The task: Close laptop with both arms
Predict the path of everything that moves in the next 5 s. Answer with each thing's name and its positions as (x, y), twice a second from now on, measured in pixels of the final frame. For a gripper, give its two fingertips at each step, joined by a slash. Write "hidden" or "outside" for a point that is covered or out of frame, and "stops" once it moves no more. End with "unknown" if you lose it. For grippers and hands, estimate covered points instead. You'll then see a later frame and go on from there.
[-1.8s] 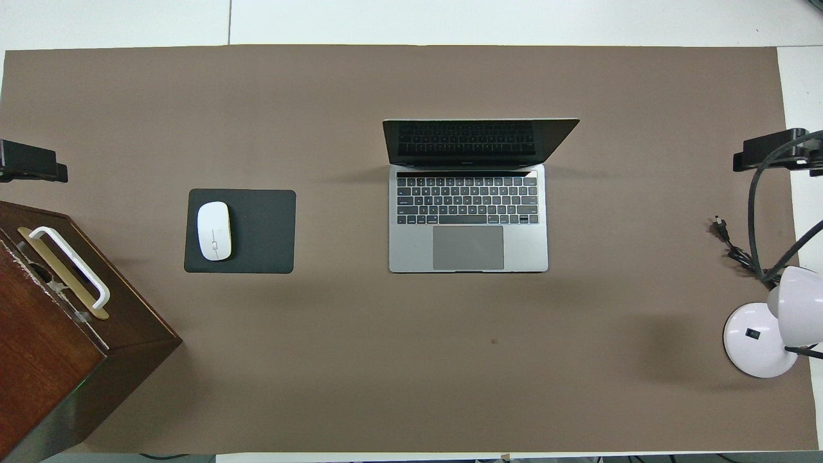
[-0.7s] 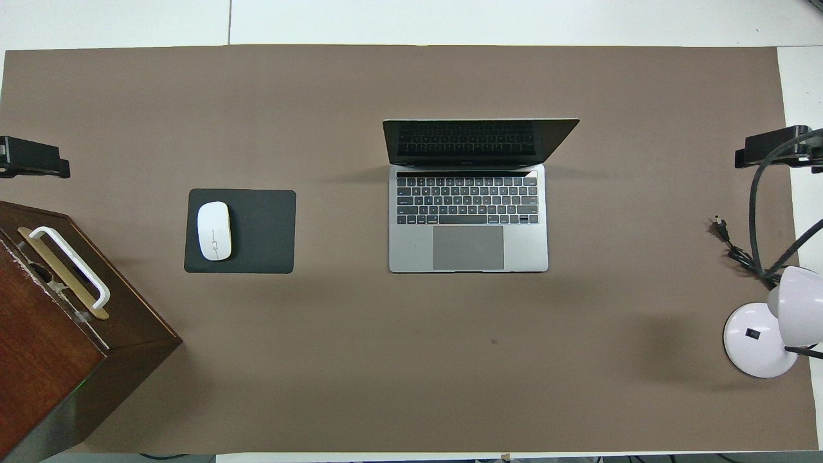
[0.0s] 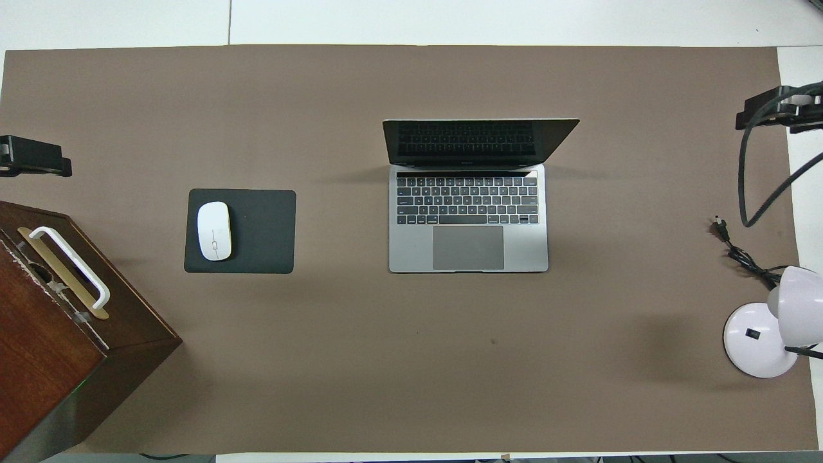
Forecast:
robot's left gripper: (60, 166)/outside (32, 158)/(11, 161) (58, 160)/(58, 160) (152, 187)/(151, 186) (244, 231)/(244, 231) (311, 241)/(310, 240) (353, 249)/(352, 249) (381, 240)/(380, 240) (391, 244)/(391, 243) (397, 251)/(397, 251) (400, 254)/(400, 253)
robot's right gripper: (794, 125)/(742, 122) (739, 69)/(726, 68) (691, 37)/(690, 37) (641, 33)/(640, 33) (537, 62)/(536, 62) (494, 89)/(494, 89) stops

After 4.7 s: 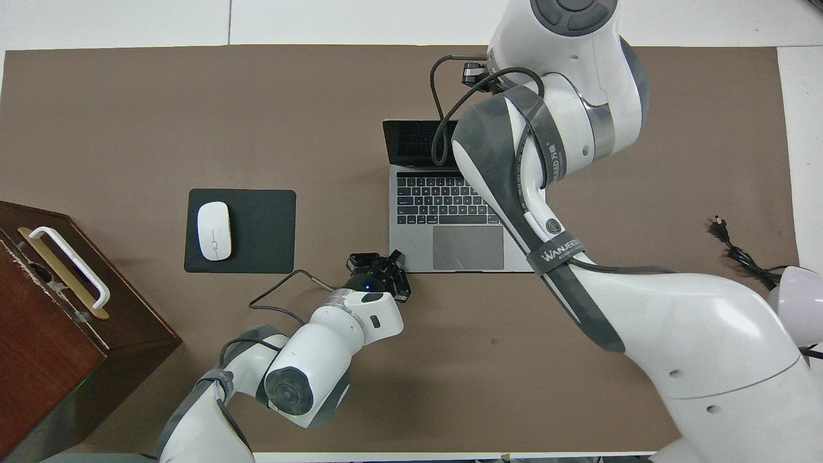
silver laptop: (472, 195) (472, 195) (472, 196) (470, 216) stops
robot's right gripper: (498, 91)/(497, 91) (498, 91)/(497, 91) (495, 100)/(495, 100) (492, 155)/(492, 155) (505, 192)/(504, 192) (503, 218)/(502, 218) (505, 235)/(505, 234) (503, 240)/(503, 240) stops

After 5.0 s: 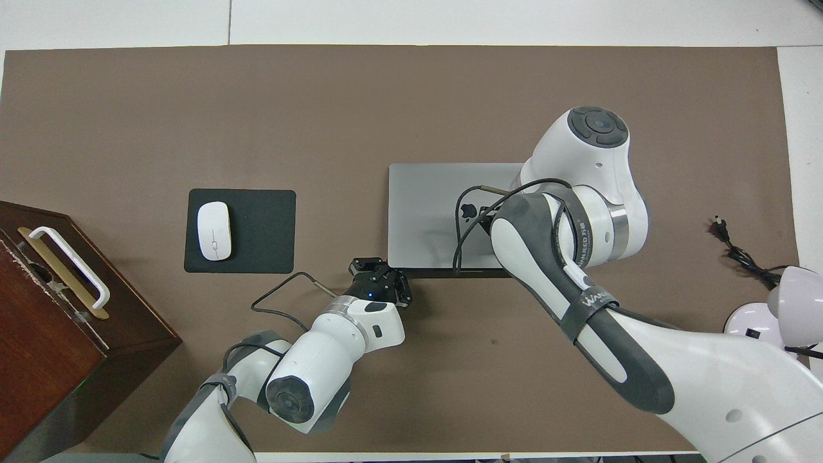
robot's left gripper: (399, 257)/(399, 256) (399, 257)/(399, 256) (399, 257)/(399, 256) (396, 260)/(396, 259) (370, 264)/(369, 264) (302, 281)/(301, 281) (230, 278)/(220, 274) (142, 251)/(81, 242) (46, 203)/outside (61, 174)/outside (68, 191)/outside
robot's right gripper: (500, 243)/(499, 242) (534, 170)/(534, 170) (682, 74)/(655, 78) (792, 83)/(718, 94) (791, 139)/(720, 140) (800, 164)/(728, 159) (815, 182)/(739, 177) (815, 172)/(738, 167) (815, 161)/(738, 157) (794, 163)/(718, 160) (809, 165)/(731, 161)

